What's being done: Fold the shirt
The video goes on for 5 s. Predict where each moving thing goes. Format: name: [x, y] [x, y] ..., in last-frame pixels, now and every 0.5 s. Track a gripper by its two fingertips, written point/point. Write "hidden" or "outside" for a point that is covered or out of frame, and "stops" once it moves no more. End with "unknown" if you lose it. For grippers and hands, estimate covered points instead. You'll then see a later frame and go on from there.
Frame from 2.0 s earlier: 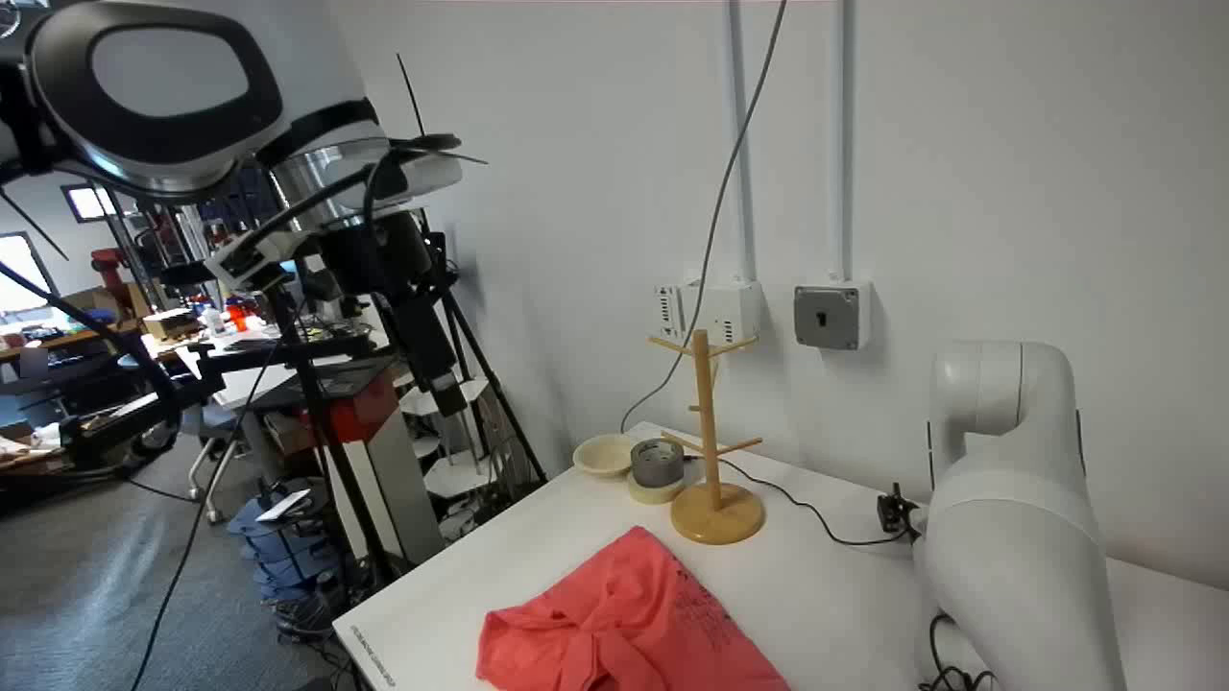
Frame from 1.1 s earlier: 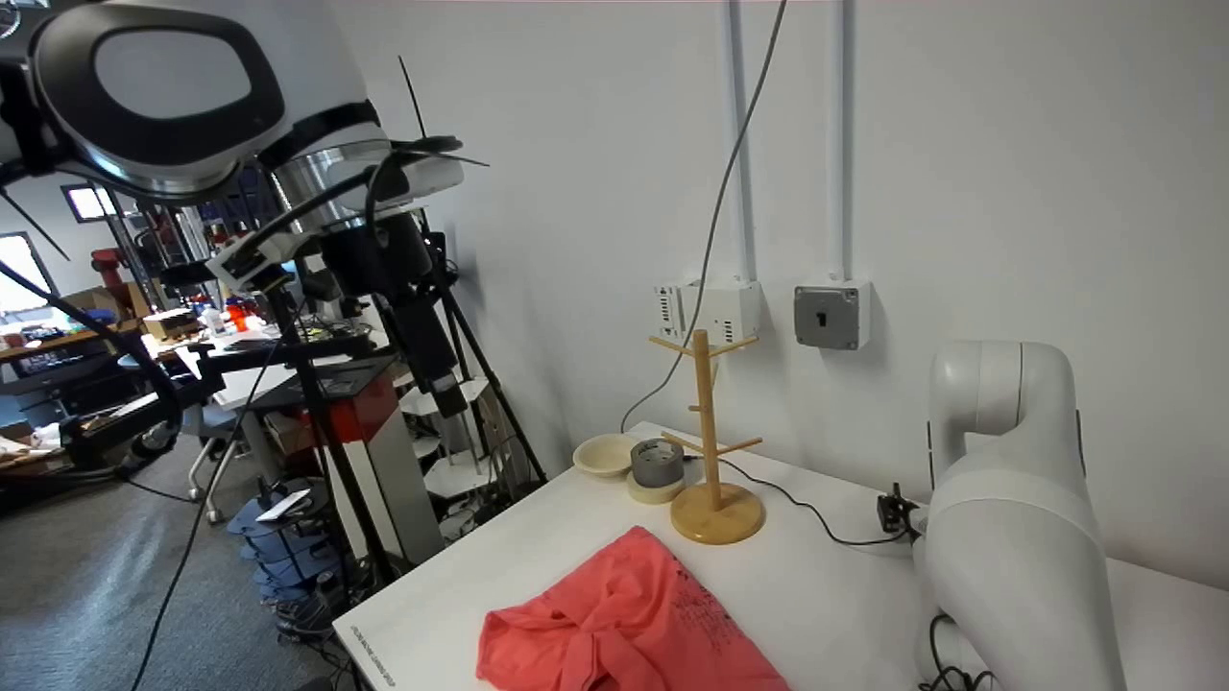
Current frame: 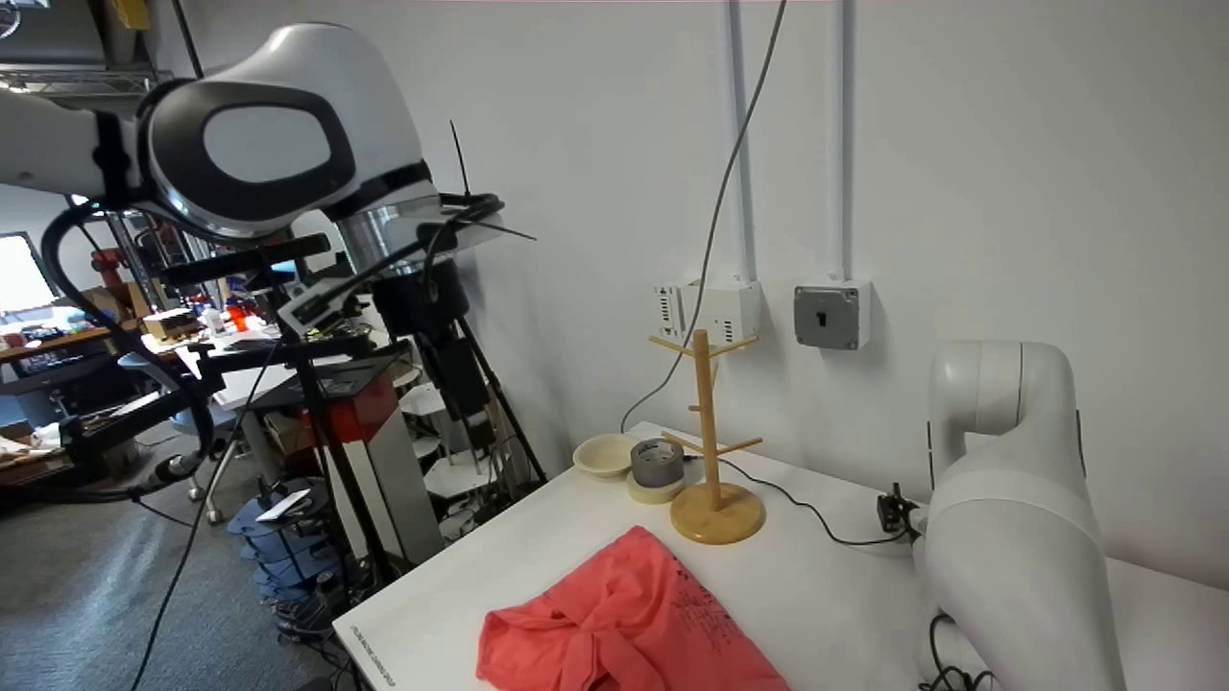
gripper: [487, 443]/[465, 418] [495, 494]/[482, 461] [487, 545]/[479, 504] [487, 546]/[479, 505] [474, 591]/[482, 542] [467, 636]/[486, 580] [477, 661]/[498, 604] [506, 669]/[526, 613] [502, 665]/[523, 614] [515, 648]/[524, 623] [502, 635]/[505, 627]

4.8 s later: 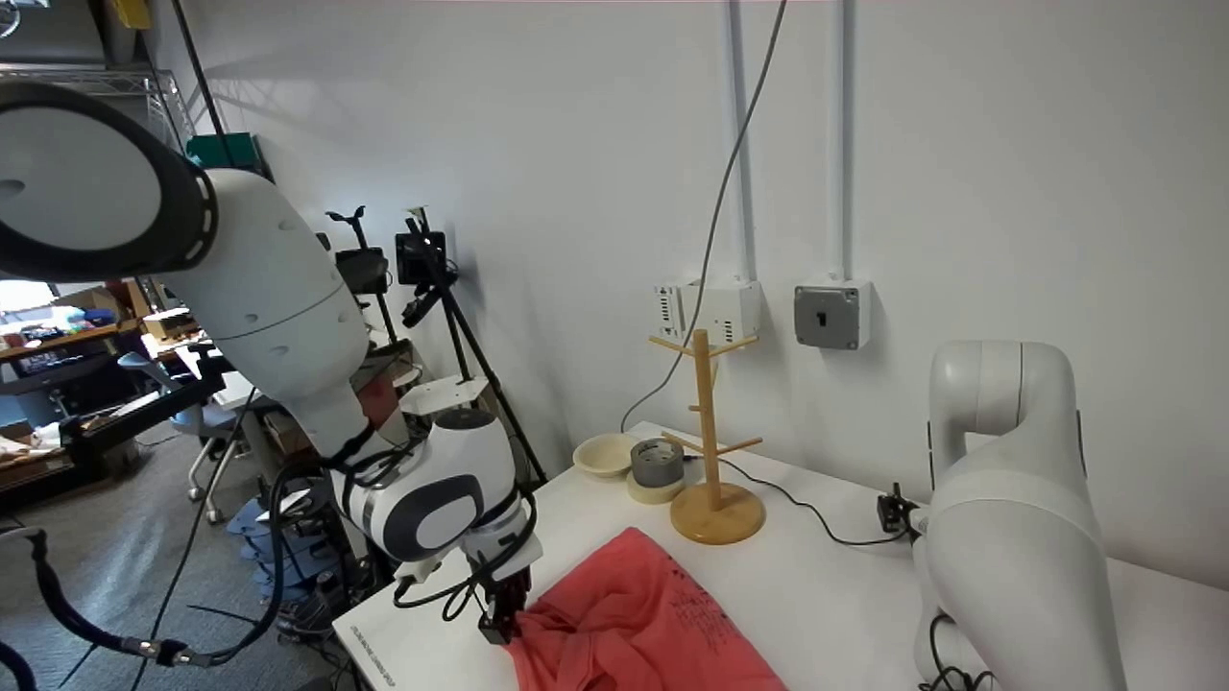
red shirt: [632, 635] [584, 633] [565, 631] [561, 637] [570, 646] [580, 654] [590, 663] [599, 672] [605, 673] [602, 657] [597, 648]
gripper: [515, 636]/[518, 628] [466, 619]/[468, 612] [449, 584]/[451, 577] [466, 609]/[470, 601] [467, 663]/[475, 655] [488, 681]/[495, 671] outside outside outside outside/[516, 682] outside/[495, 654]

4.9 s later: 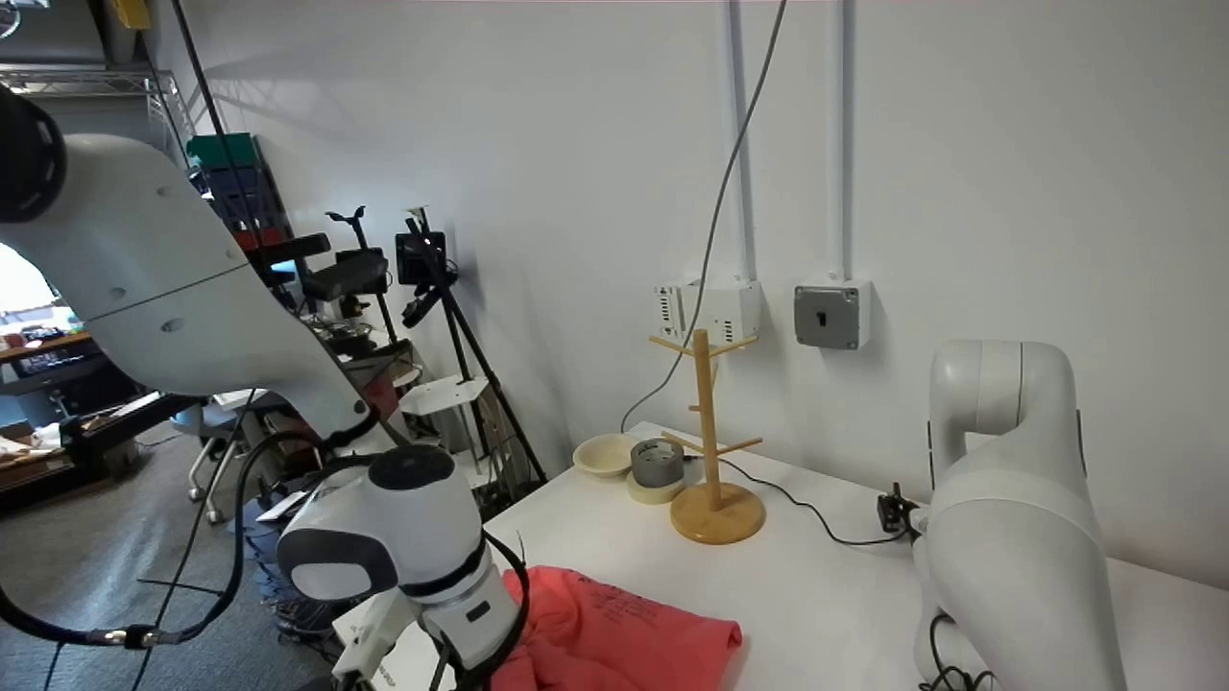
gripper: outside/[503, 664] [467, 689]/[462, 632] [463, 594]/[446, 552] [461, 592]/[442, 553] [454, 598]/[433, 562] [465, 617]/[430, 592] [473, 623]/[437, 600] [493, 625]/[453, 611] [504, 632]/[464, 616] [500, 651]/[460, 633] [497, 654]/[470, 640]

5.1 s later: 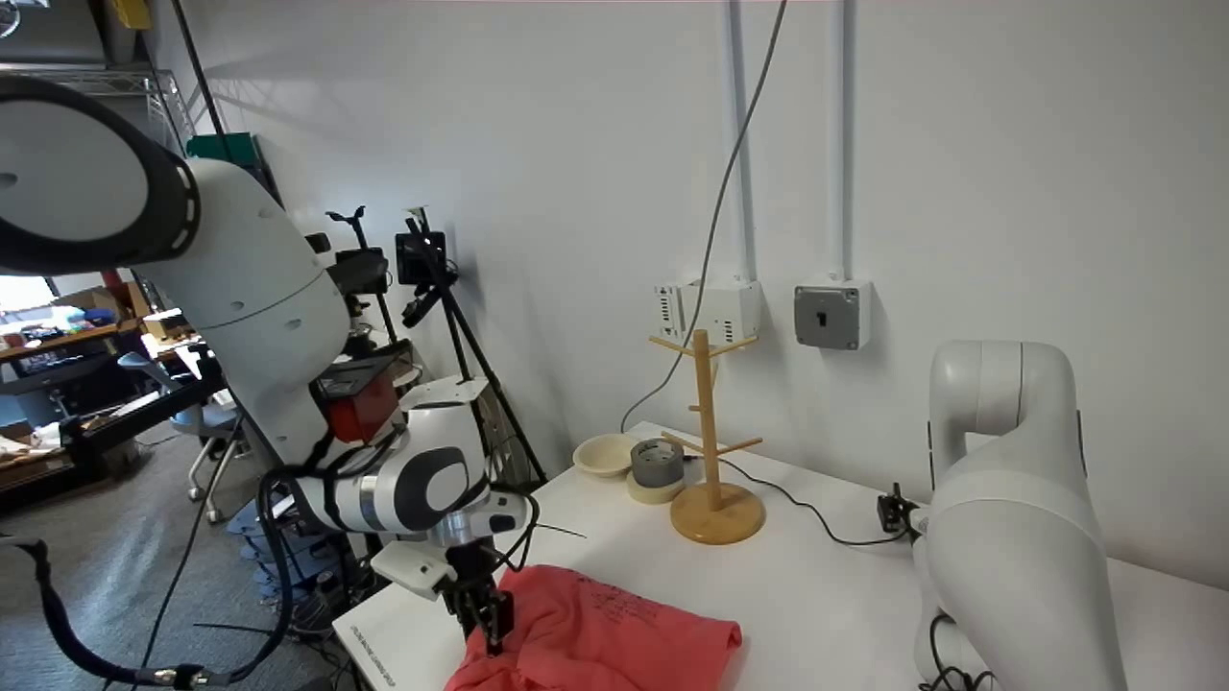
red shirt: [592, 645] [583, 643] [549, 639] [548, 630] [563, 639] [590, 651] [615, 660] stops
gripper: [496, 653]/[475, 641] [492, 644]/[487, 641] [475, 605]/[471, 601] [492, 583]/[488, 577] [514, 609]/[511, 601] [546, 664]/[543, 654] outside/[567, 689] outside/[577, 666] outside/[509, 650] outside/[507, 672] outside

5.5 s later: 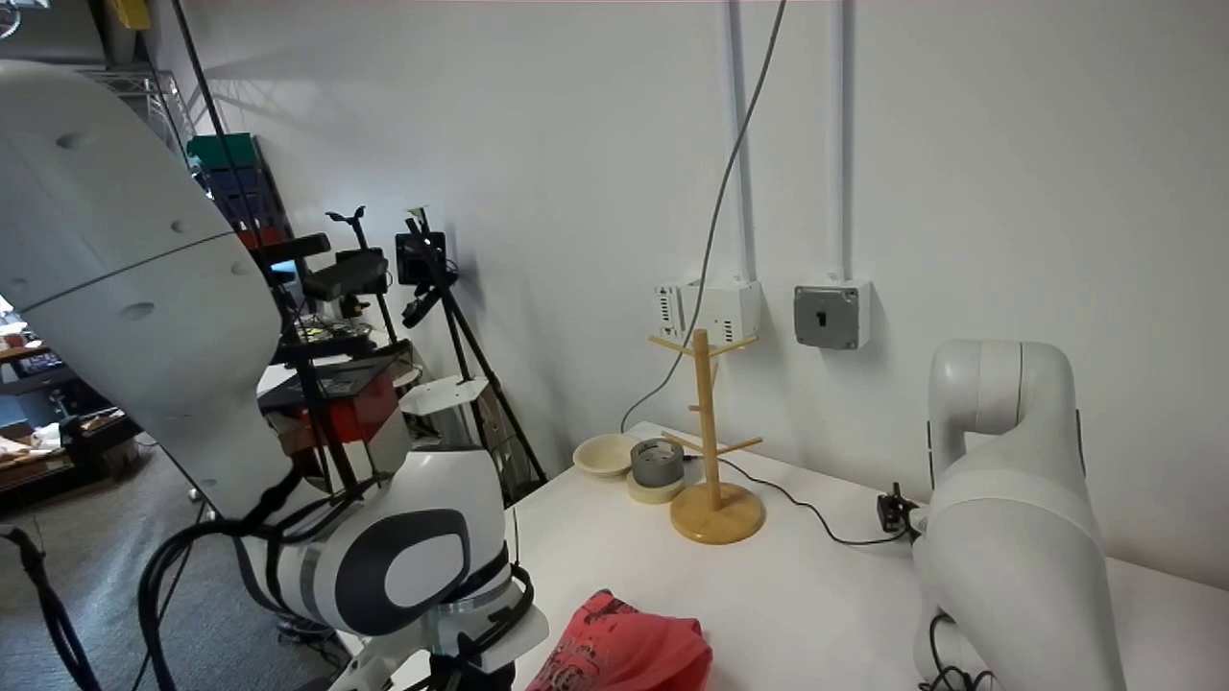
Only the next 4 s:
gripper: outside outside outside outside outside/[528, 668] outside/[523, 664] outside/[524, 636] [511, 584]/[493, 544] [511, 551]/[495, 516]

